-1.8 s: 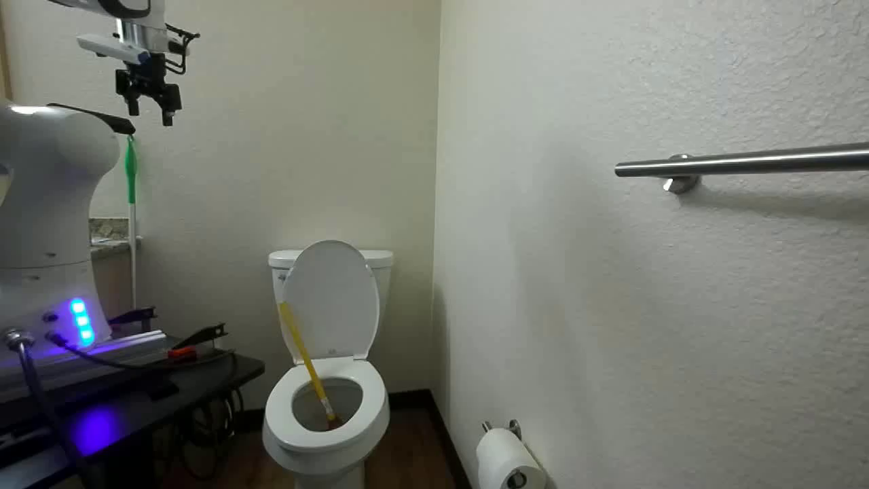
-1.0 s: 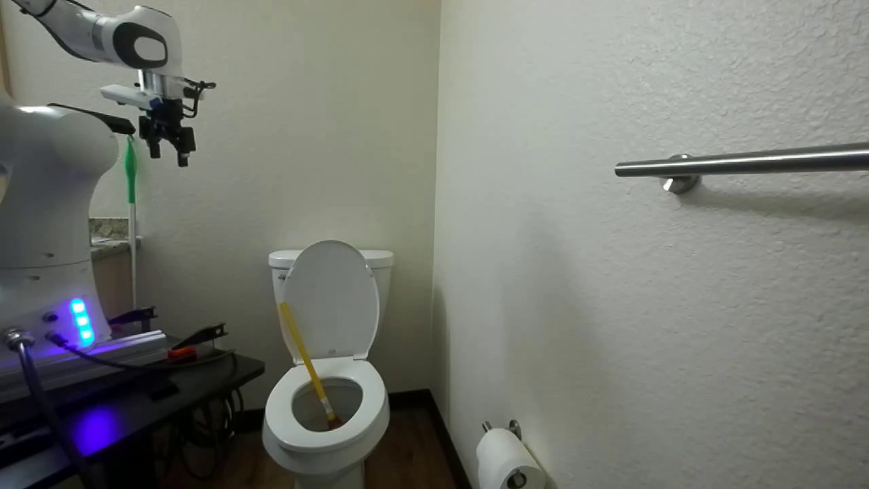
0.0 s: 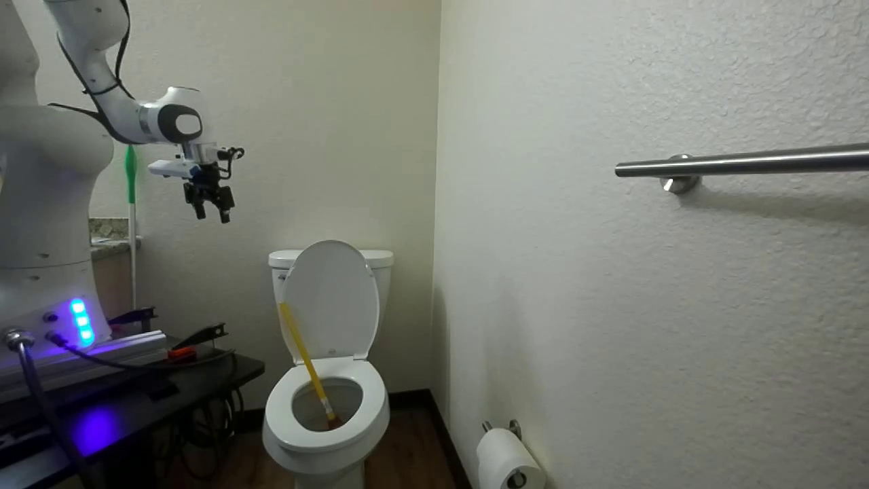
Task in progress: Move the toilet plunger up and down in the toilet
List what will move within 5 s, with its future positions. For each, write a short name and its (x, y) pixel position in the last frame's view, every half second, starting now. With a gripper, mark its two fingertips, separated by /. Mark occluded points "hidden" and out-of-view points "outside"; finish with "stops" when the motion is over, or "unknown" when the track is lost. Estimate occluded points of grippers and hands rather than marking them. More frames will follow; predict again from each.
gripper: (226, 222)/(203, 218) (229, 239)/(208, 233) (245, 268)/(223, 264) (267, 285)/(247, 283) (284, 289)/(265, 289) (285, 308)/(264, 309) (290, 309)/(270, 312) (295, 311)/(276, 313) (290, 314)/(276, 316) (286, 316)/(283, 316) (294, 314)/(291, 314)

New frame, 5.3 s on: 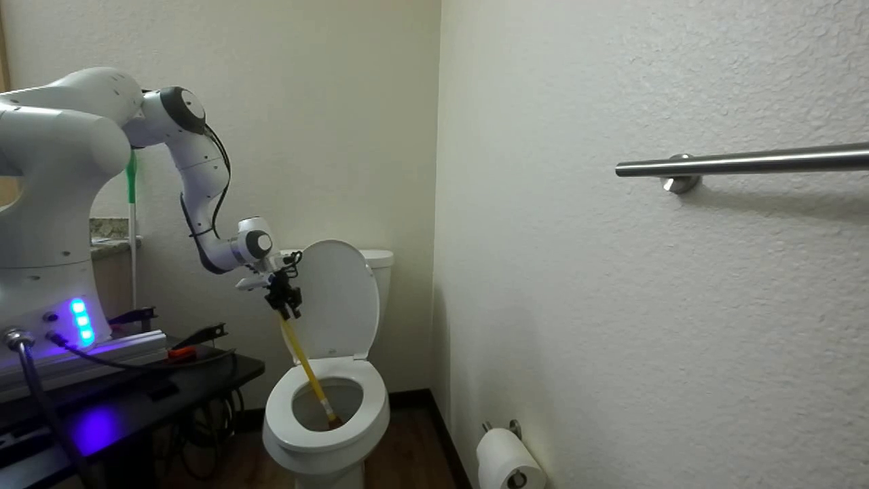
toilet plunger with yellow handle: (314, 380) (312, 380) (312, 380) (312, 380) (312, 380) (312, 380) (315, 379) (320, 378) (324, 376) (328, 375) (338, 369)
gripper: (298, 317)/(288, 318) (290, 313)/(271, 317) (271, 307)/(251, 311) (276, 313)/(256, 314) (279, 313)/(258, 314) (280, 311)/(260, 312) (277, 314)/(266, 314) (286, 308)/(280, 309) (304, 299)/(300, 301) (312, 299)/(308, 300) (340, 299)/(337, 297)

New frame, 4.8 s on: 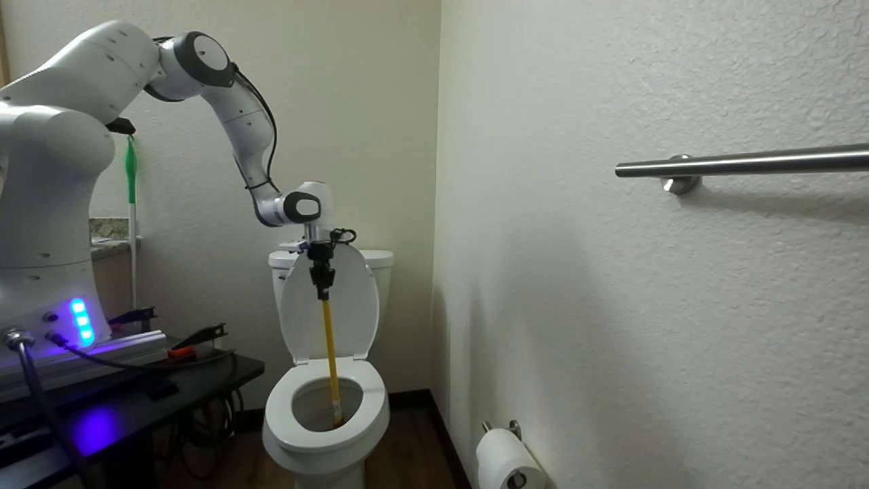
toilet plunger with yellow handle: (334, 374) (343, 362) (336, 357) (333, 363) (334, 370) (335, 372) (328, 360) (324, 357) (331, 372) (340, 373) (350, 351)
gripper: (326, 300)/(323, 299) (353, 296)/(349, 292) (345, 281)/(340, 278) (338, 288)/(333, 286) (352, 302)/(347, 300) (351, 298)/(346, 296) (344, 283)/(339, 279) (334, 282)/(329, 279) (345, 298)/(340, 296) (363, 299)/(358, 297) (368, 276)/(363, 274)

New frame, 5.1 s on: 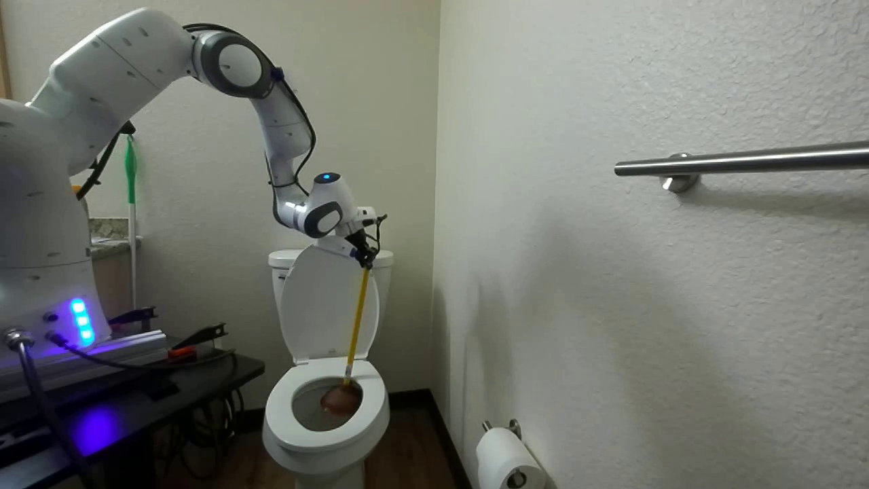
toilet plunger with yellow handle: (353, 344) (357, 350) (348, 366) (341, 376) (340, 370) (339, 362) (342, 349) (339, 366) (340, 373) (343, 372) (327, 376)
gripper: (370, 267)/(364, 266) (365, 271)/(360, 270) (365, 292)/(360, 291) (372, 307)/(367, 305) (368, 303)/(364, 301) (350, 284)/(345, 282) (351, 268)/(345, 266) (353, 287)/(347, 285) (363, 299)/(358, 297) (369, 296)/(364, 295) (378, 271)/(373, 270)

